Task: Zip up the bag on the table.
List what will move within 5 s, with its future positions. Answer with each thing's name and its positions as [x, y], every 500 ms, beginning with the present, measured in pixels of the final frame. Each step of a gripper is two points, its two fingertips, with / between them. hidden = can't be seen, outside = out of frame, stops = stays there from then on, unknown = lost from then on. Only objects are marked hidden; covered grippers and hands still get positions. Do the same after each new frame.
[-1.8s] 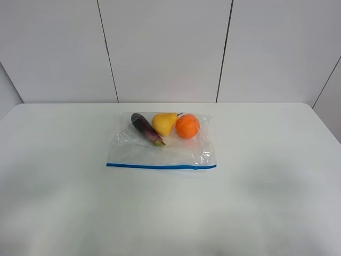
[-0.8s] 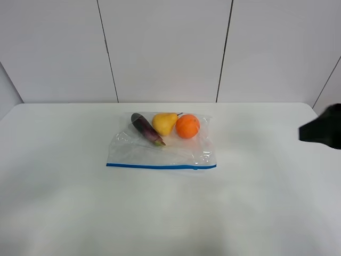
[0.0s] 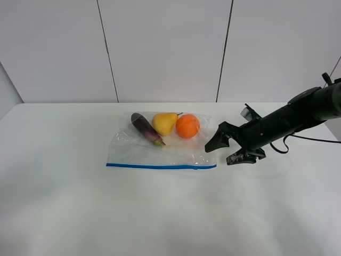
clear zip bag with produce: [162, 141] [162, 141] [162, 140] [162, 140] [162, 139] [160, 132] [159, 124] stops
left gripper: outside outside outside outside outside outside outside outside outside [121, 114]/[102, 84] [178, 136]/[165, 108]
right gripper: [206, 151]/[227, 164] [200, 157]/[218, 169] [202, 162]/[212, 170] [205, 165]/[209, 168] [204, 163]/[206, 166] [201, 151]/[203, 154] [198, 136]/[200, 139] [197, 132]/[199, 135] stops

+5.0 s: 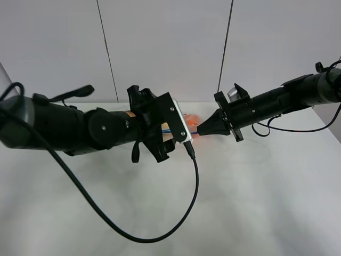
left gripper: [181, 137]/[168, 109] [183, 139]/[174, 117] [184, 138]/[179, 124] [183, 132]/[182, 129] [177, 131]/[176, 128] [152, 121]/[151, 119] [127, 112]/[126, 110] [109, 107]/[105, 105] [100, 109]/[87, 104] [91, 111]/[69, 104] [90, 105]/[64, 105]

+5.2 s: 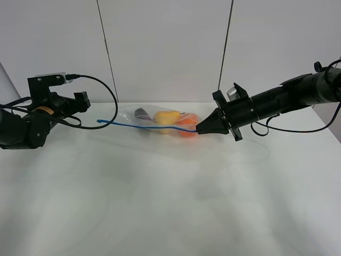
clear zip bag with produce: [158, 122] [158, 122] [158, 122] [158, 123] [158, 123] [158, 123] [158, 123] [158, 124] [158, 129] [158, 136] [158, 143]
left gripper: [90, 103]/[63, 106] [89, 107]/[62, 110] [81, 122]/[45, 123] [68, 126]/[31, 125] [48, 149]/[13, 148] outside outside outside outside outside outside
right gripper: [196, 131]/[198, 134] [196, 131]/[198, 134] [196, 131]/[198, 135] [196, 132]/[198, 135] [196, 132]/[198, 135] [195, 132]/[198, 135] [195, 132]/[198, 135] [195, 132]/[198, 135] [209, 129]/[220, 131] [229, 125]/[250, 125] [249, 121]/[280, 119]

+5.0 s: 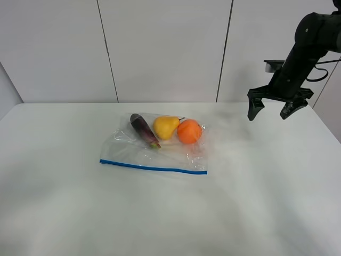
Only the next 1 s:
right gripper: [250, 121]/[283, 119] [279, 162]/[309, 167] [308, 204]/[335, 215]

